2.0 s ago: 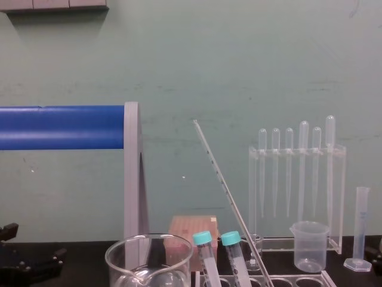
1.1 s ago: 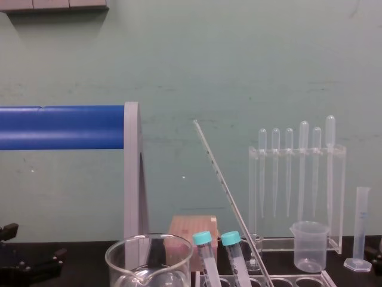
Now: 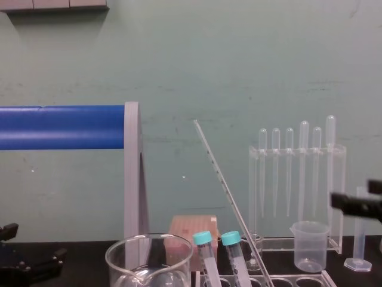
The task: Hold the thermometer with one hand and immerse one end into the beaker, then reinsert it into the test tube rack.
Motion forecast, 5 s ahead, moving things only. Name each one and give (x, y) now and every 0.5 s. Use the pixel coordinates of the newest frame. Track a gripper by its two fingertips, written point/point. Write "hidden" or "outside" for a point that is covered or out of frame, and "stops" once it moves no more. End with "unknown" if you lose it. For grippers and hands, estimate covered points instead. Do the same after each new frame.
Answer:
glass thermometer: (247, 234) (247, 234) (247, 234) (247, 234) (247, 234) (247, 234) (247, 233) (247, 228) (245, 199) (234, 92) (219, 18)
right gripper: (332, 200)/(369, 187) (248, 142)/(276, 138) (195, 176)/(223, 169) (192, 178)/(221, 170) (191, 181)/(220, 171) (196, 180)/(218, 172) (202, 178)/(213, 174) (206, 171)/(212, 168) (208, 162)/(213, 160) outside outside

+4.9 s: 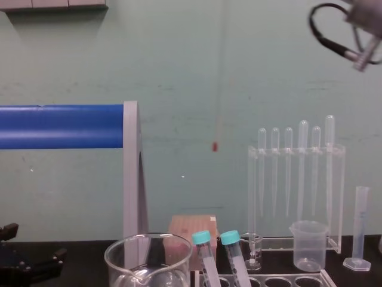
glass thermometer: (225, 6) (196, 66) (167, 126) (144, 178) (144, 195) (146, 201) (145, 203) (146, 204) (145, 205) stops
right gripper: outside outside outside (125, 113)/(130, 110) (124, 129)/(129, 126) (125, 135)/(130, 132) (124, 137)/(129, 134) (125, 138)/(130, 135) (124, 140)/(128, 137) (122, 141)/(127, 138) (121, 143)/(126, 140)

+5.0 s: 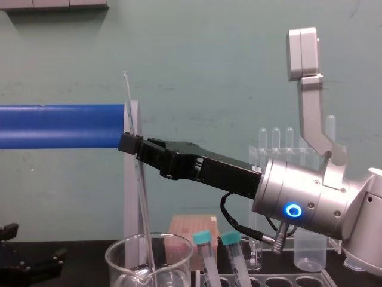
glass thermometer: (145, 207) (144, 207) (144, 207) (144, 208) (144, 209) (144, 209) (144, 188) (175, 72) (260, 70) (277, 130) (273, 163)
right gripper: (121, 143)/(126, 140) (120, 143)/(125, 140) (119, 142)/(124, 139) (120, 144)/(125, 141) (121, 145)/(125, 142) (120, 145)/(125, 142) (121, 123)/(126, 120) outside (264, 10)/(269, 7) (260, 59)/(264, 56) (251, 96)/(256, 93)

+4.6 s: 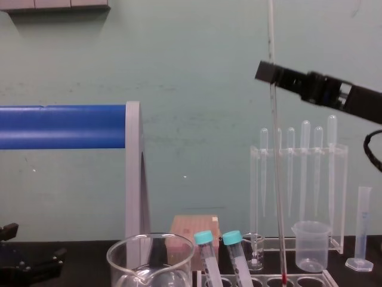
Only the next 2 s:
glass thermometer: (277, 142) (272, 168) (267, 194) (263, 220) (244, 230)
right gripper: (258, 71)/(263, 69) (249, 102)/(254, 99) (240, 133)/(245, 129) (230, 163)/(235, 160) (223, 167)/(236, 158)

